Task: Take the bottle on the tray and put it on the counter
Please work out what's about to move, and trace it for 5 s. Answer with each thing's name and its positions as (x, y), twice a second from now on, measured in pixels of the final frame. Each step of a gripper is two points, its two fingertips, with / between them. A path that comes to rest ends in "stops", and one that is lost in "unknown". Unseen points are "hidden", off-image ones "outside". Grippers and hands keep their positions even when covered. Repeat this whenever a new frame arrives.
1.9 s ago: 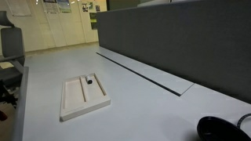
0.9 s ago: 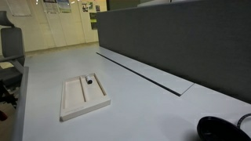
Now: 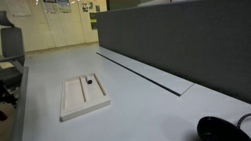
black two-finger gripper: outside (86, 30)/(93, 31) (83, 40)/(91, 43) (79, 52)/(87, 55) (78, 60)/(88, 64) (83, 65)/(94, 68) (87, 71)/(101, 72) (83, 73)/(97, 72) (76, 73)/(91, 72) (72, 74)/(89, 72) (73, 76)/(90, 75)

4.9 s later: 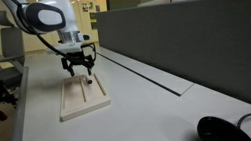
small white bottle with black cap: (89, 80) (89, 80) (89, 80) (89, 80) (89, 80) (90, 82) (90, 83) (90, 82) (94, 74) (104, 73) (118, 78)
wooden two-compartment tray: (83, 96) (83, 96) (83, 96) (83, 96) (83, 96) (83, 99) (83, 101) (84, 101) stops
black two-finger gripper: (73, 76)/(90, 75) (74, 77)/(91, 76) (80, 76)/(96, 75) (84, 76)/(98, 74) (83, 77)/(91, 76) (87, 79)/(90, 78) (87, 81)/(95, 81) (86, 84)/(94, 84) (91, 75)/(97, 75) (97, 71)/(104, 71) (101, 73)/(112, 72)

